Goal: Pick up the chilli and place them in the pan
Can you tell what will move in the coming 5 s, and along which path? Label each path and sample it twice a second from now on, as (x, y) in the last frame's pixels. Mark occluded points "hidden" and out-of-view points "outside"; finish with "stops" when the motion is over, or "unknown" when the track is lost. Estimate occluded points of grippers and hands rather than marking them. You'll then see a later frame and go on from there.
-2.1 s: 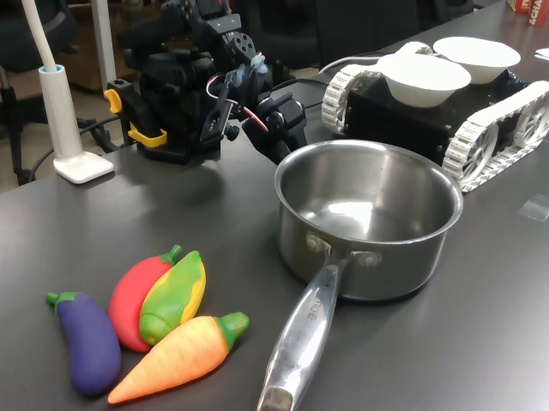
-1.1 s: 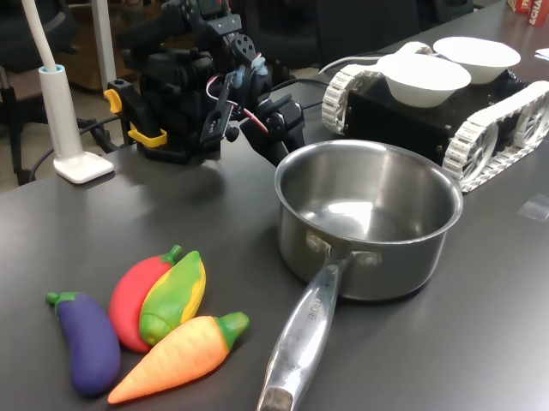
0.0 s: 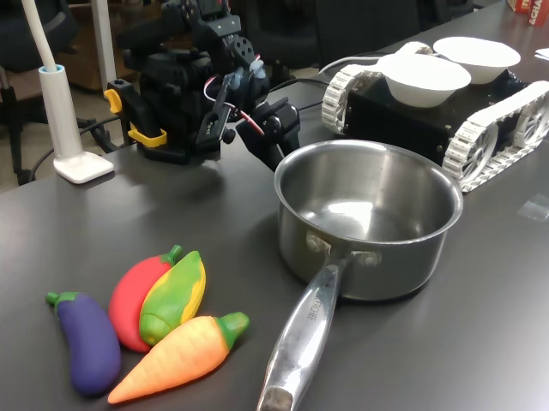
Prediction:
robot's right gripper: (299, 176) (294, 168) (291, 153) (289, 145) (285, 126) (276, 100) (256, 89) (235, 81) (208, 100) (177, 117) (150, 137)

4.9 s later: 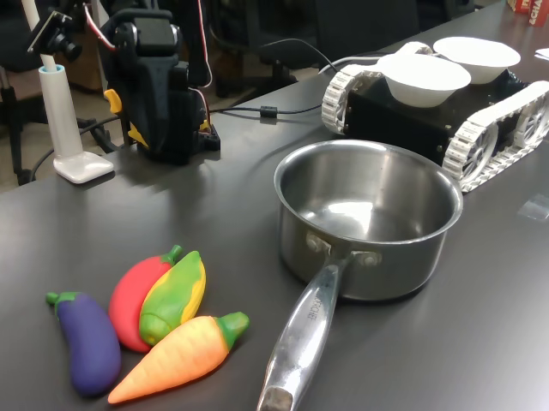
robot's right gripper: (155, 135) (145, 145) (143, 161) (125, 173) (127, 191) (129, 206) (131, 216) (142, 228) (137, 238) (128, 256) (127, 257)

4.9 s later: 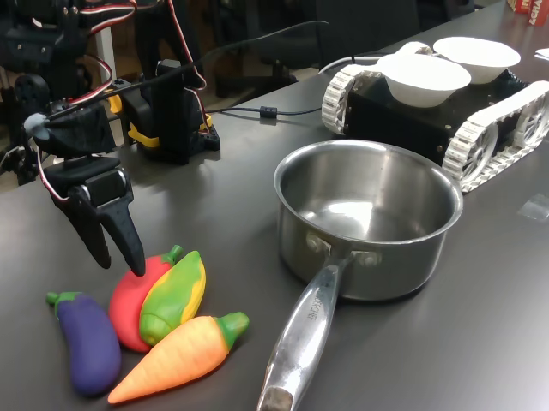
red toy chilli: (137, 296) (137, 296) (137, 296) (137, 296) (136, 295) (133, 289) (126, 264) (116, 224) (107, 195) (118, 156) (159, 99)
green and yellow toy corn: (173, 298) (173, 298) (179, 301) (180, 303) (181, 302) (186, 300) stops
purple toy eggplant: (88, 341) (88, 341) (88, 341) (88, 341) (88, 341) (87, 342) (83, 334) (77, 344) stops
robot's right gripper: (126, 257) (125, 262) (135, 280) (135, 282) (129, 285) (121, 280) (123, 258) (111, 214) (103, 179) (118, 141) (164, 58)

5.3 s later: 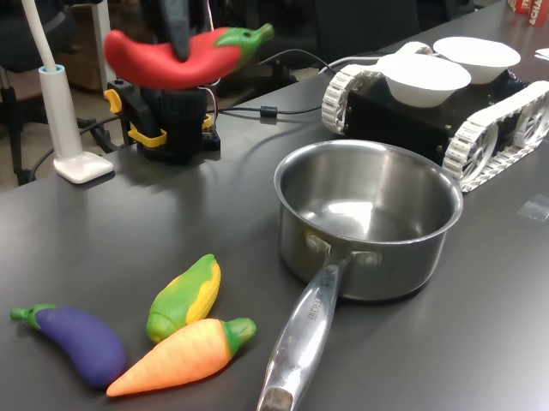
red toy chilli: (183, 59) (251, 12) (312, 0) (353, 7) (369, 41) (385, 75) (385, 122) (377, 154) (374, 167) (372, 179) (375, 217)
robot's right gripper: (194, 26) outside outside outside (385, 36) (400, 62) (390, 118) (385, 148) (377, 164) (378, 168) (377, 173)

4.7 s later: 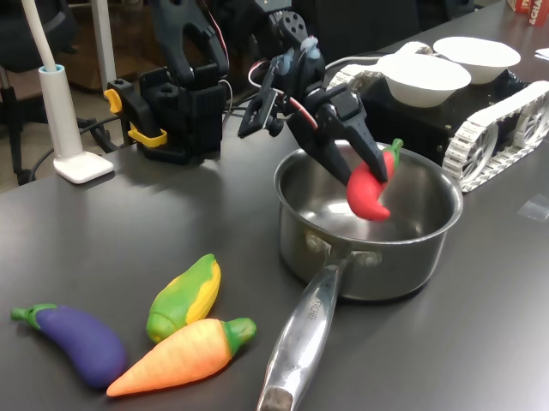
red toy chilli: (371, 183) (377, 240) stops
robot's right gripper: (378, 171) (378, 163) (385, 143) (387, 124) (370, 83) (358, 45) (346, 24) (335, 40) (324, 73) (317, 110) (309, 148)

